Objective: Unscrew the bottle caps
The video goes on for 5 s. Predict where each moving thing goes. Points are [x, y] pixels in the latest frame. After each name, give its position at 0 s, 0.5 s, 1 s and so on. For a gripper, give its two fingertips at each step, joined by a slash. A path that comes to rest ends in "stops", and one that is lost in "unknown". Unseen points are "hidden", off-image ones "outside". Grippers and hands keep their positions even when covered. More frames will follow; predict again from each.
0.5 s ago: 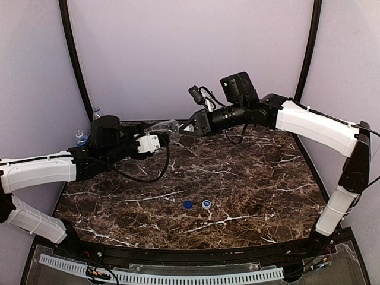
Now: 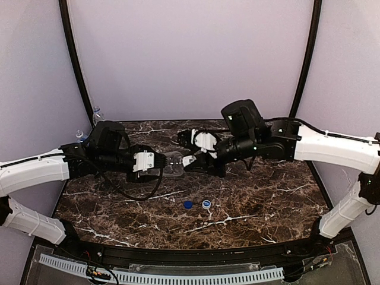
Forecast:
clear plastic bottle: [161, 164] [159, 170] [158, 177] [157, 182] [151, 170] [135, 158] [117, 160] [110, 160] [111, 160] [111, 158] [110, 154]
white bottle cap: [188, 161] [187, 167] [186, 172] [193, 167] [213, 145] [226, 158] [230, 205] [228, 204] stops
robot's left gripper: [160, 157]/[160, 175] [157, 177]/[154, 194] [158, 174]/[156, 192] [160, 173]/[158, 192] [151, 178]/[151, 195] [130, 158]/[139, 168] [118, 166]/[127, 173] [111, 163]/[121, 169] [111, 163]/[120, 169] [117, 160]/[122, 171] [118, 155]/[122, 167]
robot's right gripper: [185, 169]/[186, 160] [183, 180]/[179, 171] [184, 177]/[181, 168] [187, 174]/[185, 164] [203, 152]/[203, 142] [232, 183]/[237, 180] [227, 208]/[233, 205] [222, 207]/[235, 201] [201, 178]/[216, 166] [117, 145]/[125, 123] [109, 151]/[113, 135]

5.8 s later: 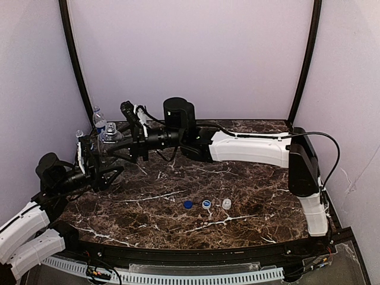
clear plastic bottle: [110, 154] [127, 160] [129, 167] [130, 168] [130, 170] [124, 165] [106, 151] [111, 151] [108, 153] stops
robot's left gripper: [118, 155]/[122, 166] [114, 149]/[122, 169] [115, 147]/[120, 160] [116, 148]/[120, 158] [116, 150]/[119, 158] [116, 148]/[118, 153] [98, 132]/[103, 132] [103, 131]/[109, 130] [98, 137]/[114, 135] [92, 124]/[111, 125] [74, 136]/[95, 137]
robot's right gripper: [109, 153]/[111, 140] [121, 161]/[125, 146] [123, 169]/[126, 151] [122, 171]/[125, 153] [122, 174]/[125, 156] [122, 174]/[126, 152] [146, 157]/[158, 133] [157, 146]/[169, 123] [157, 146]/[168, 124] [164, 137]/[179, 118] [256, 126]/[278, 127]

